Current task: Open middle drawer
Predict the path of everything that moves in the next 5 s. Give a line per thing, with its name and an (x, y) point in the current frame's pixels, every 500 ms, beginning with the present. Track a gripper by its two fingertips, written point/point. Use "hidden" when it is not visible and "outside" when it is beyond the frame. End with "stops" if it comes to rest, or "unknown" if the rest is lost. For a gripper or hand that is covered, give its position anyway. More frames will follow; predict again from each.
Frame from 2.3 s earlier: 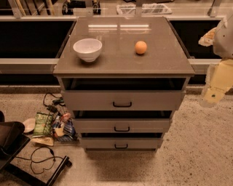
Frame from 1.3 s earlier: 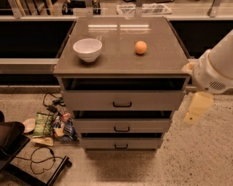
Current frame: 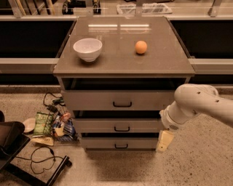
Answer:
robot gripper: (160, 113)/(159, 151) (158, 114)/(157, 152) (153, 114)/(152, 151) (147, 114)/(147, 150) (145, 112)/(147, 147) (146, 114)/(149, 149) (147, 115)/(150, 149) (148, 114)/(151, 146) (149, 118)/(150, 143) (150, 121)/(151, 138) (151, 120)/(152, 141)

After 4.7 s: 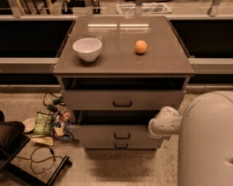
gray drawer with black handle: (122, 126) (122, 127) (122, 128) (122, 129) (122, 131) (122, 132) stops
robot gripper: (151, 122)/(152, 136) (151, 119)/(152, 143) (151, 116)/(153, 151) (153, 123)/(153, 153) (154, 132)/(155, 148) (154, 134)/(155, 147) (154, 134)/(155, 147) (154, 134)/(155, 147) (154, 134)/(155, 147) (154, 129)/(156, 160) (154, 130)/(156, 166)

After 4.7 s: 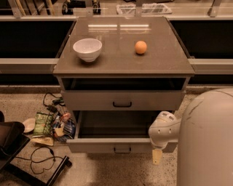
gray drawer with black handle: (122, 133) (122, 134) (122, 134) (122, 136) (122, 137) (122, 138) (122, 140) (122, 142) stops
robot gripper: (154, 127)/(156, 164) (153, 131)/(155, 167) (153, 136)/(154, 169) (153, 142)/(154, 163) (153, 144)/(154, 163) (154, 146)/(155, 164) (155, 151)/(156, 166) (156, 154)/(157, 167) stops

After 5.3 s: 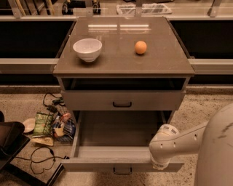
gray drawer with black handle: (122, 142) (122, 142) (122, 142) (122, 143) (122, 143) (122, 147) (122, 150) stops
robot gripper: (156, 154)/(157, 167) (156, 152)/(157, 171) (155, 147)/(157, 185) (156, 150)/(158, 185) (160, 158)/(160, 185) (160, 166)/(161, 183) (161, 169)/(162, 182) (161, 169)/(162, 183) (161, 167)/(161, 185) (161, 167)/(161, 185) (167, 161)/(167, 185)

